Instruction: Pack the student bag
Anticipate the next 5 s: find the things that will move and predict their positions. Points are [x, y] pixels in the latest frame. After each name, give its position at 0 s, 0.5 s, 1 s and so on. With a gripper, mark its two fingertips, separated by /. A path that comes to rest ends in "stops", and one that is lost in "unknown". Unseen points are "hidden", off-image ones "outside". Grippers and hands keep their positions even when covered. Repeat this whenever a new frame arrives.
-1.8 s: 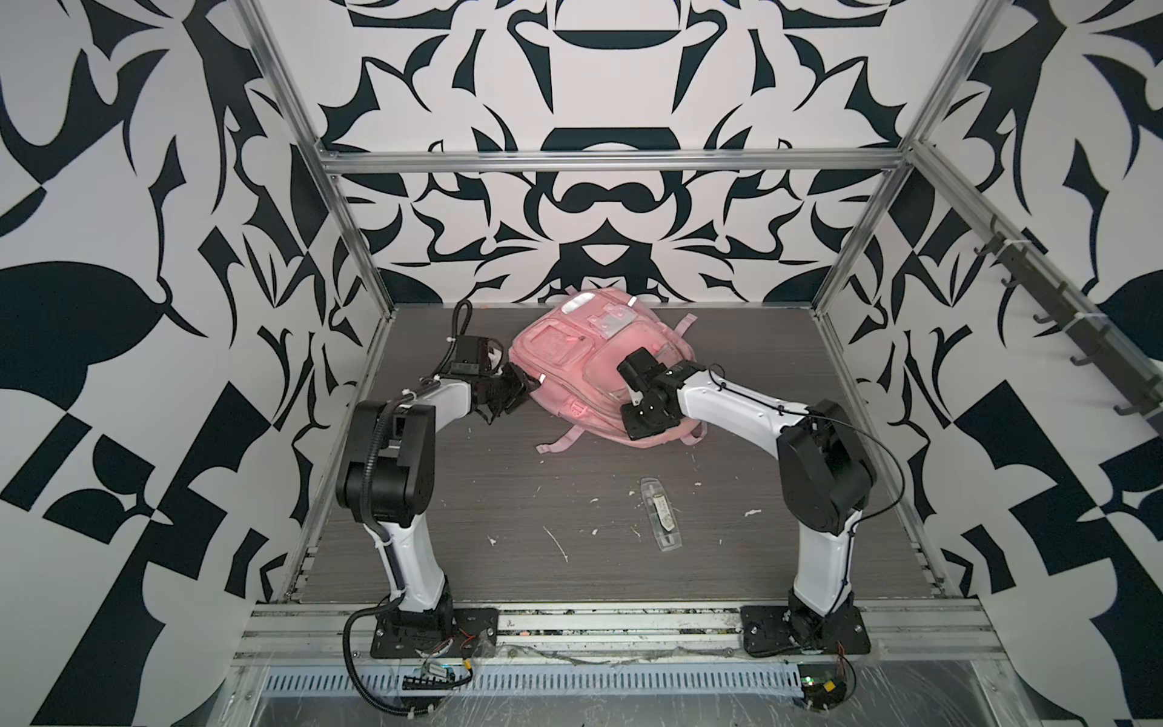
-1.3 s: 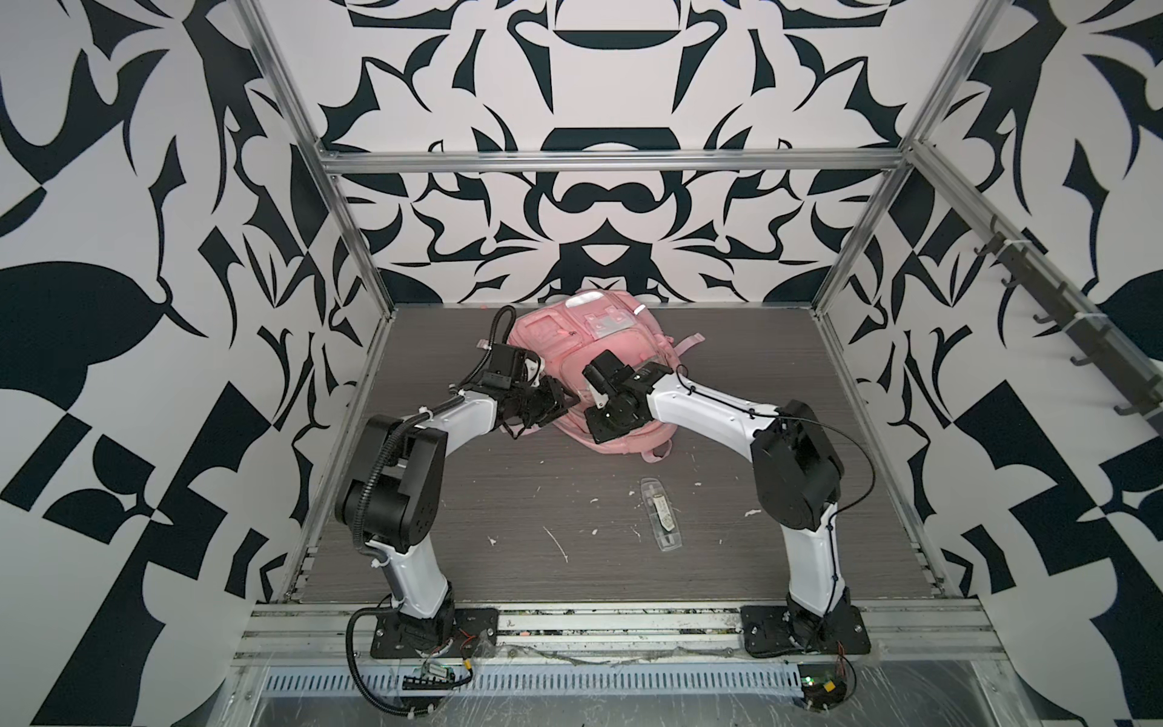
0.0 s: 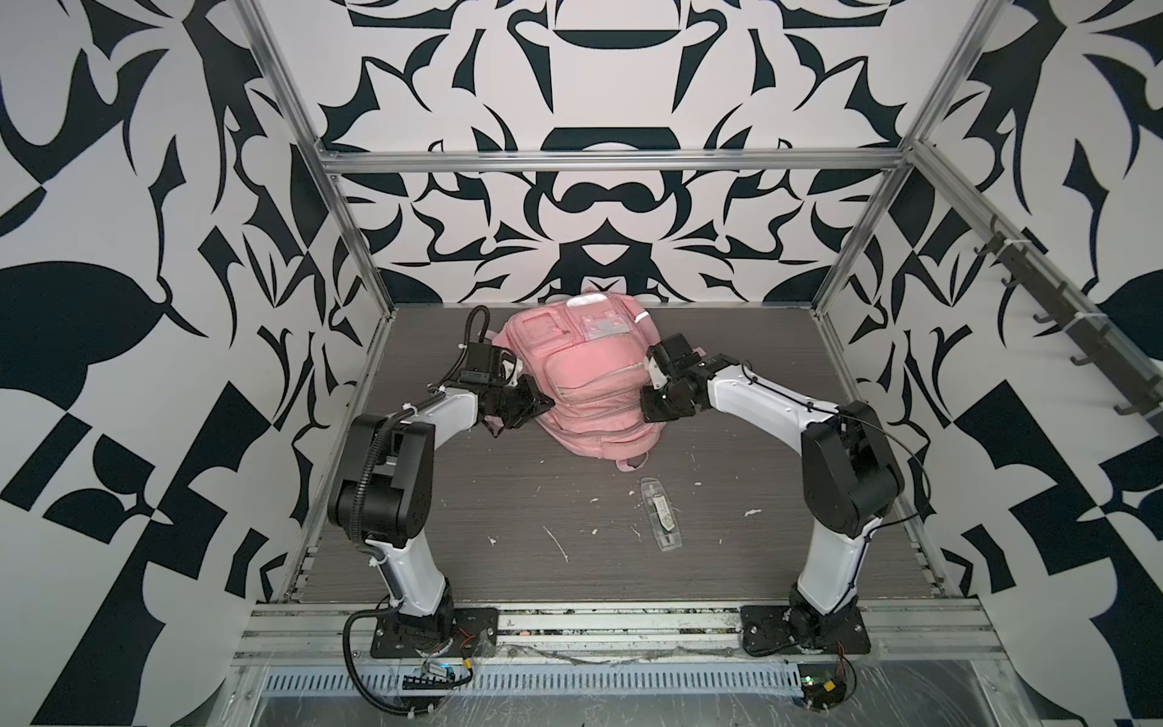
robot's left gripper: [550, 405]/[551, 403] [547, 398]/[549, 397] [544, 385]/[554, 374] [534, 402]/[547, 390] [558, 421]/[572, 410] [565, 413]/[569, 410] [549, 404]/[550, 403] [543, 404]/[544, 402] [534, 403]/[546, 391] [559, 417]/[566, 411] [556, 412]/[557, 411]
robot's right gripper: [648, 413]/[650, 413] [643, 420]/[645, 420] [627, 429]/[629, 429] [599, 428]/[601, 428] [588, 428]/[590, 427] [584, 431]/[586, 430] [614, 429]/[616, 429] [633, 422]/[635, 421] [613, 437]/[616, 437] [611, 440]/[613, 439] [636, 422]/[638, 422]

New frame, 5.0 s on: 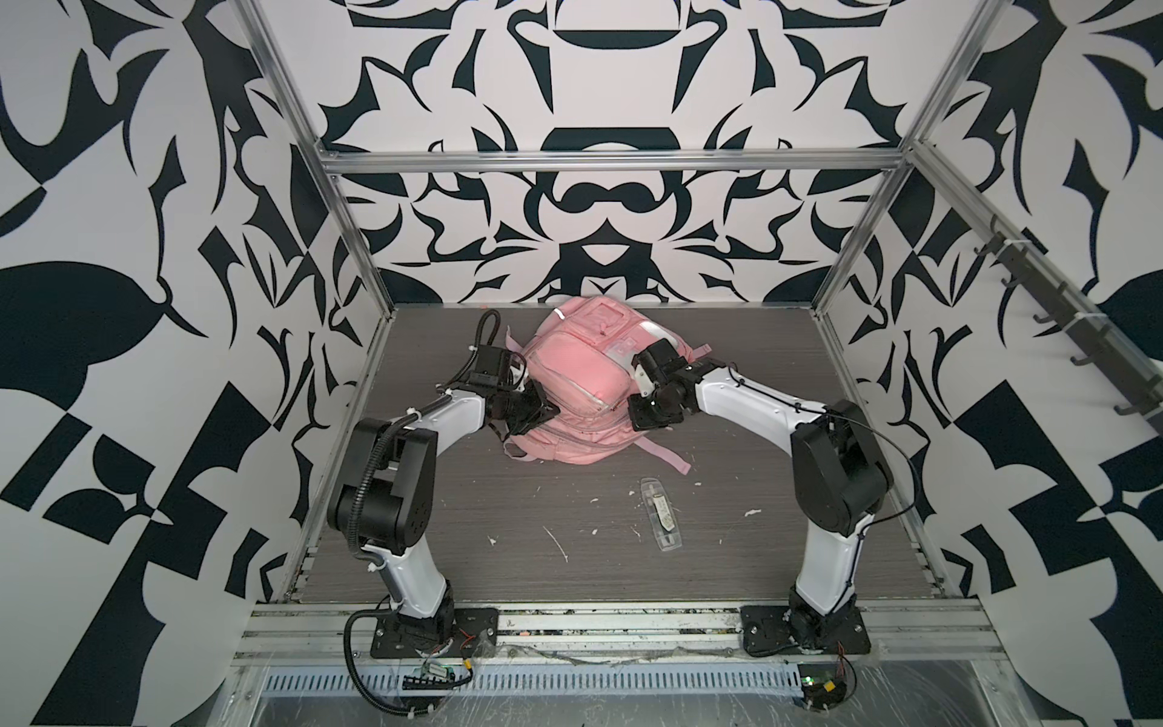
robot's right gripper: [636, 422]/[638, 422] [655, 408]/[657, 408] [654, 408]/[656, 408] [657, 405]/[671, 407] [627, 401]/[648, 399] [601, 400]/[627, 398] [596, 412]/[619, 408] [587, 439]/[604, 431] [599, 426]/[613, 419] stops

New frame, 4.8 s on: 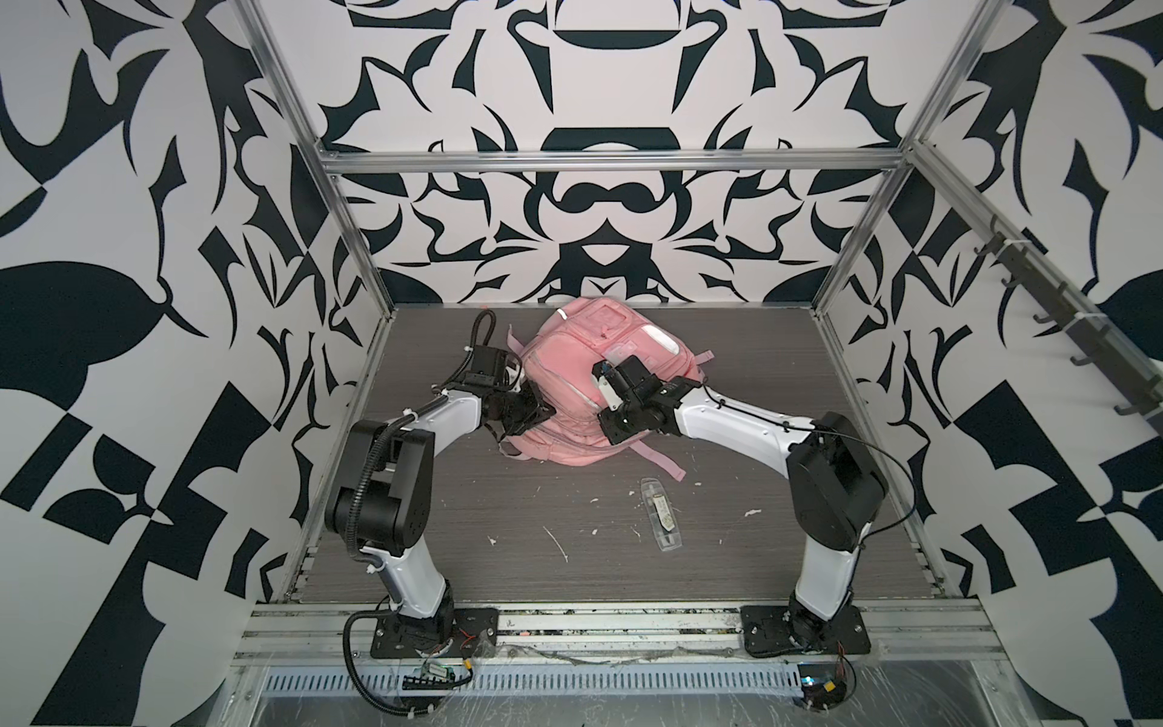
pink backpack: [598, 380] [598, 380] [598, 380] [607, 381] [613, 382] [620, 384] [625, 385] [629, 384] [631, 383] [631, 383] [620, 389]
robot's left gripper: [553, 413]/[554, 412] [553, 413]/[554, 412] [554, 414]/[556, 413] [564, 417]/[565, 416] [571, 424]/[577, 419] [549, 405]/[560, 397] [553, 398]/[562, 390] [564, 392]/[573, 385] [570, 390]/[578, 384] [577, 389]/[578, 389] [563, 392]/[563, 391]
robot's right gripper: [604, 427]/[611, 423] [606, 429]/[611, 426] [605, 433]/[607, 431] [583, 430]/[584, 429] [586, 425]/[588, 425] [620, 430]/[621, 429] [657, 421]/[659, 420] [659, 421]/[661, 421] [658, 423]/[659, 423] [631, 427]/[632, 426] [582, 418]/[583, 418]

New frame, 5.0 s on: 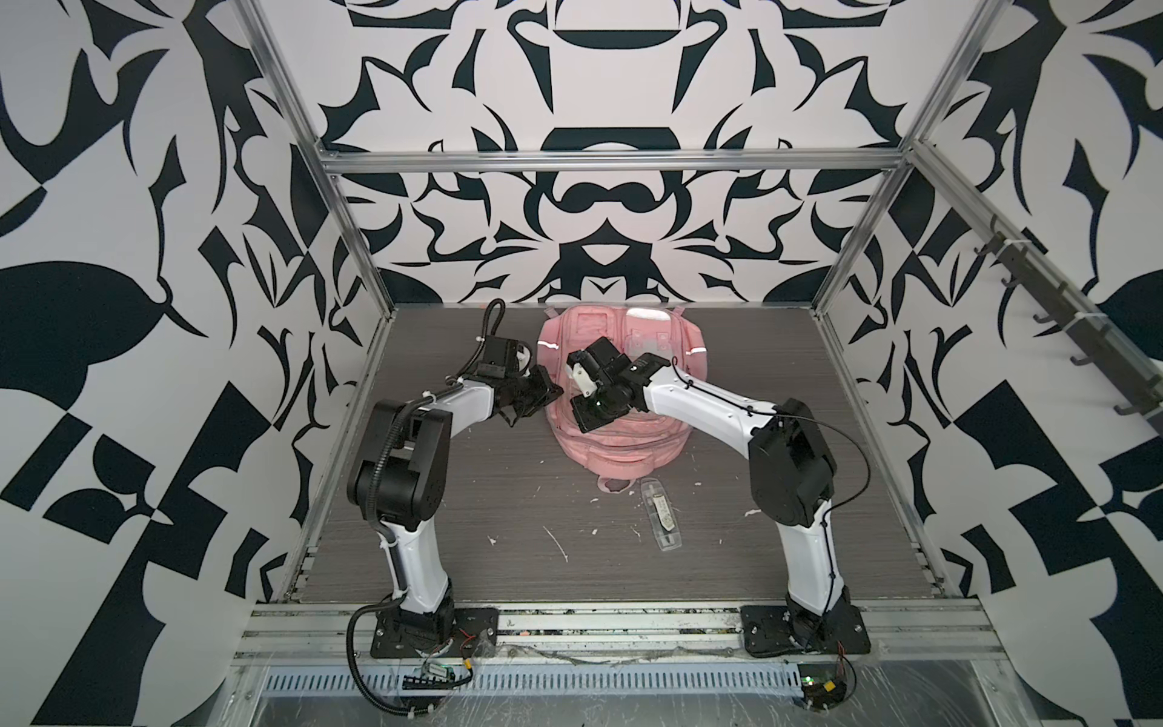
pink backpack: [620, 389] [591, 384] [589, 380] [589, 380] [593, 379] [600, 376] stops
robot's left gripper: [560, 393]/[560, 392] [544, 413]/[544, 413] [555, 411]/[556, 411] [556, 414]/[560, 409] [552, 400]/[563, 390] [567, 399]/[568, 398] [567, 399]/[569, 397] [565, 400]/[567, 398] [568, 404]/[570, 402] [549, 411]/[561, 401] [544, 416]/[561, 405]
robot's right gripper: [580, 419]/[581, 419] [572, 427]/[573, 427] [577, 430]/[578, 429] [570, 422]/[572, 422] [591, 418]/[592, 417] [602, 422]/[603, 422] [588, 419]/[589, 418] [579, 410]/[581, 410] [587, 414]/[602, 412] [620, 433]/[636, 431] [647, 440]/[666, 439]

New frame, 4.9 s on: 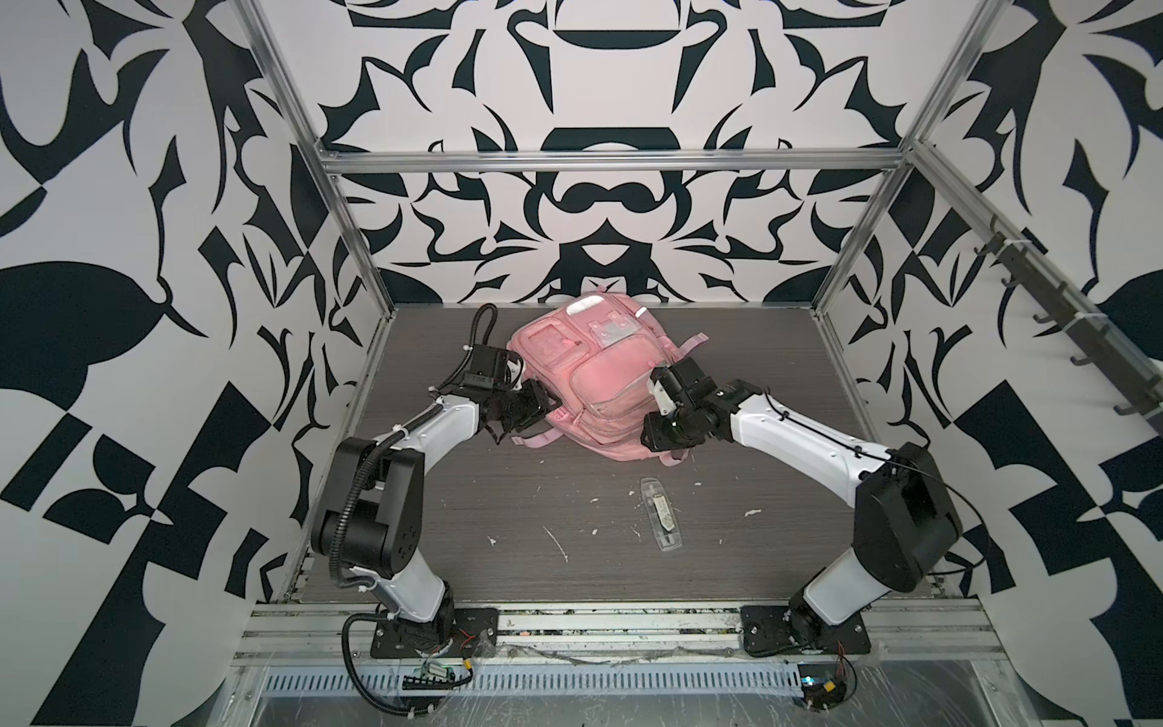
clear plastic pencil case: [661, 514] [661, 514] [661, 514] [657, 514] hidden hidden hidden [665, 502] [665, 501] [664, 498] [660, 490]
robot's left gripper: [544, 414]/[560, 403] [568, 436]/[591, 430] [604, 482]/[629, 481] [596, 501]/[621, 499] [594, 501]/[619, 500] [612, 500]/[637, 507] [626, 505]/[651, 523] [632, 508]/[653, 531] [637, 511]/[650, 526] [638, 510]/[654, 524] [649, 498]/[665, 507]
robot's right gripper: [643, 440]/[660, 439] [666, 459]/[688, 458] [668, 507]/[690, 506] [653, 531]/[677, 528] [633, 536]/[657, 532] [663, 509]/[689, 509] [696, 494]/[722, 501] [698, 497]/[724, 506] [700, 497]/[725, 507] [688, 484]/[710, 494] [671, 474]/[689, 485]

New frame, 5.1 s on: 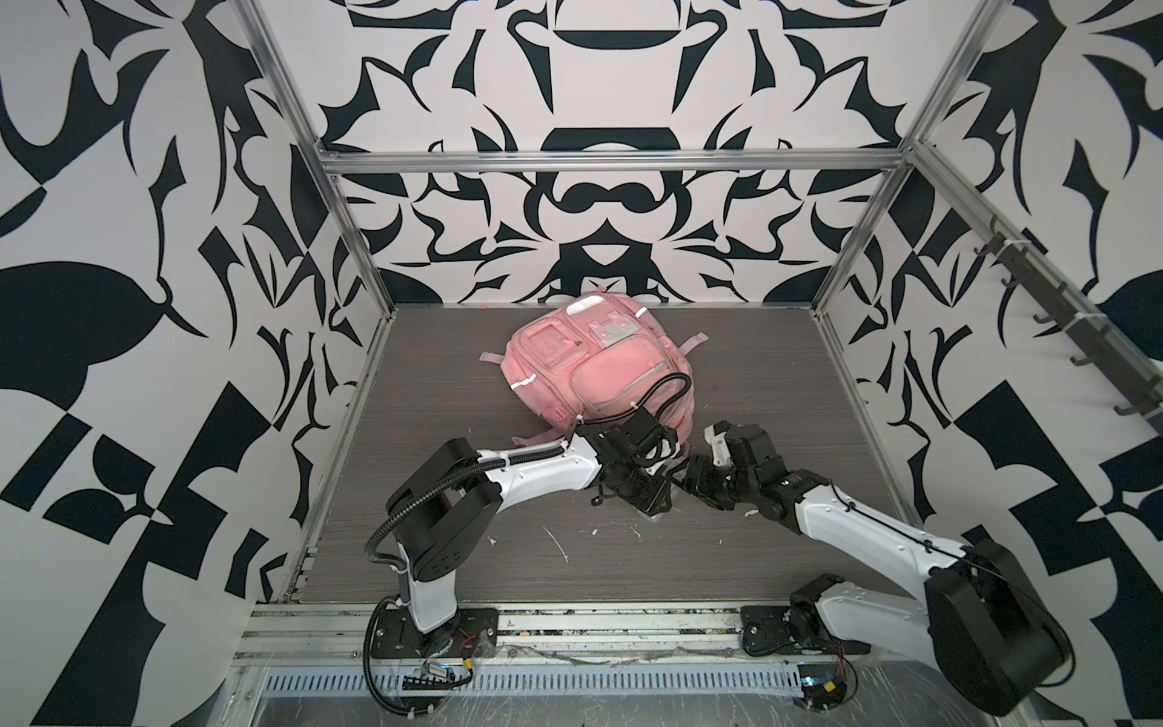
clear plastic pencil case: [660, 489] [660, 482] [663, 473] [684, 447] [692, 443] [689, 445] [679, 433] [656, 389] hidden hidden hidden
robot's left gripper: [650, 497]/[666, 506] [650, 489]/[666, 496] [631, 460]/[652, 470] [624, 395]/[641, 406] [625, 400]/[639, 413] [630, 404]/[631, 405] [629, 376]/[630, 377] [629, 366]/[630, 367] stops
robot's right gripper: [668, 475]/[685, 486] [657, 471]/[663, 475] [661, 461]/[667, 465] [686, 439]/[691, 444] [691, 435]/[696, 439] [690, 438]/[695, 443] [681, 431]/[686, 436] [647, 373]/[650, 378] [624, 364]/[627, 370] [619, 359]/[633, 374] [650, 383]/[669, 392]

